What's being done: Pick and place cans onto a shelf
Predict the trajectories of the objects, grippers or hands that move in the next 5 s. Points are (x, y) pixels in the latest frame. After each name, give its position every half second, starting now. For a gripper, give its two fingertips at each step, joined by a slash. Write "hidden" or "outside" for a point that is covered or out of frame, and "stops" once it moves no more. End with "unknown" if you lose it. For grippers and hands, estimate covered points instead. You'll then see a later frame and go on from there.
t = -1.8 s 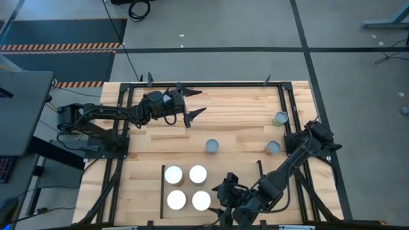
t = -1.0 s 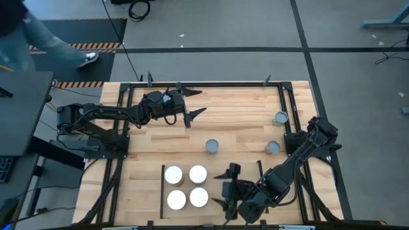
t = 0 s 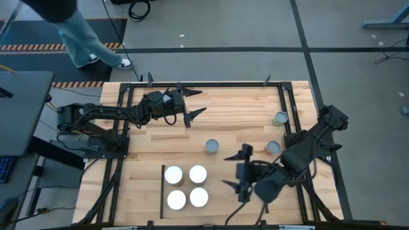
orange and teal can: (272, 148) (272, 148) (272, 148) (272, 148) (271, 148) (249, 120) (242, 138) hidden hidden hidden hidden
robot's right gripper: (222, 179)/(224, 159) (256, 124)/(267, 114) (265, 137)/(274, 128) (266, 150)/(275, 140) (269, 154)/(277, 146) (246, 126)/(254, 119) (242, 141)/(248, 134) (244, 175)/(251, 165) (247, 179)/(253, 167) (249, 184)/(254, 170) (247, 183)/(251, 169)

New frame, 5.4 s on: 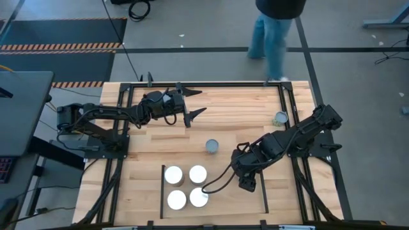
green-labelled can: (280, 119) (280, 119) (280, 119) (280, 119) (279, 119) (276, 120) (262, 121) (236, 146) (244, 200) (247, 205) (249, 201)
robot's right gripper: (244, 183)/(249, 168) (251, 166)/(257, 149) (262, 118)/(276, 108) (274, 115)/(289, 109) (272, 118)/(287, 114) (270, 122)/(281, 120) (261, 119)/(270, 115) (242, 152)/(246, 142) (254, 210)/(248, 195) (255, 210)/(248, 195) (257, 210)/(249, 192)

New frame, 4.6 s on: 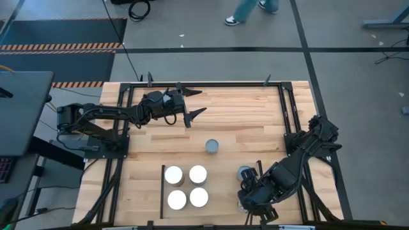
robot's left gripper: (202, 92)/(207, 108) (202, 92)/(207, 108) (202, 92)/(207, 108) (202, 92)/(207, 108) (202, 92)/(207, 108) (202, 92)/(207, 108) (202, 92)/(207, 108) (199, 97)/(200, 112) (167, 99)/(174, 110) (163, 87)/(174, 91) (163, 92)/(174, 94)
robot's right gripper: (256, 209)/(249, 194) (257, 209)/(250, 191) (254, 197)/(248, 178) (265, 185)/(260, 166) (246, 177)/(243, 159) (248, 175)/(244, 158) (248, 177)/(242, 159) (239, 158)/(237, 138) (224, 131)/(226, 112) (216, 126)/(220, 107) (213, 121)/(218, 102)

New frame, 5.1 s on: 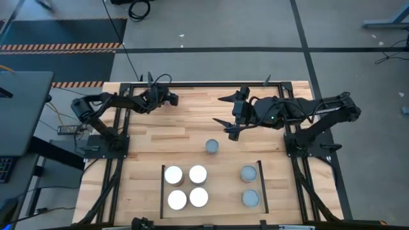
white-topped can: (198, 176) (198, 176) (198, 176) (198, 176) (199, 178) (200, 180) (200, 180) (201, 183) stops
pink-labelled can: (168, 99) (168, 99) (181, 99) (204, 124) (214, 141) (221, 151) (221, 157) (223, 171) stops
robot's left gripper: (163, 93)/(174, 95) (164, 96)/(174, 98) (179, 89)/(187, 95) (210, 121)/(210, 135) (221, 138)/(218, 151) (227, 147)/(221, 159) (231, 154)/(220, 164) (230, 173)/(217, 180) (231, 171)/(218, 180) (230, 172)/(218, 179) (234, 168)/(219, 179)
robot's right gripper: (213, 120)/(218, 101) (214, 122)/(217, 103) (214, 123)/(218, 106) (217, 142)/(218, 124) (228, 165)/(227, 146) (229, 165)/(228, 146) (232, 164)/(231, 145) (235, 177)/(230, 158) stops

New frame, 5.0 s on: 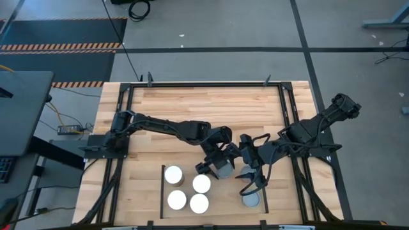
white-topped can: (201, 185) (201, 185) (201, 185) (201, 185) (201, 185) (201, 185) (201, 185) (202, 184) (201, 181) (201, 180) (198, 175)
robot's left gripper: (234, 168)/(219, 179) (233, 164)/(218, 175) (234, 143)/(220, 157) (236, 147)/(224, 161) (238, 149)/(227, 164) (221, 159)/(211, 177) (209, 187)/(201, 208) (201, 178)/(196, 198) (198, 172)/(194, 191) (200, 179)/(192, 199) (197, 172)/(191, 191)
robot's right gripper: (236, 179)/(231, 160) (235, 179)/(229, 160) (234, 174)/(228, 155) (235, 175)/(229, 156) (235, 175)/(229, 156) (234, 179)/(228, 161) (235, 183)/(229, 164) (238, 188)/(231, 169) stops

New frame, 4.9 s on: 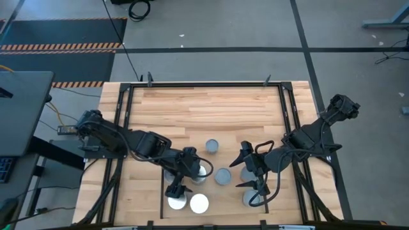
robot's left gripper: (198, 173)/(192, 193) (205, 173)/(197, 194) (209, 184)/(201, 205) (211, 181)/(203, 202) (211, 179)/(204, 199) (211, 179)/(203, 199) (196, 157)/(192, 179) (202, 147)/(202, 169) (202, 148)/(204, 170) (194, 149)/(198, 170) (194, 139)/(201, 159)
robot's right gripper: (237, 187)/(230, 168) (237, 187)/(230, 168) (236, 187)/(230, 168) (235, 186)/(229, 166) (235, 186)/(229, 166) (236, 187)/(230, 167) (242, 190)/(239, 171) (235, 201)/(229, 182) (233, 201)/(225, 182) (238, 204)/(229, 186) (230, 198)/(220, 181)

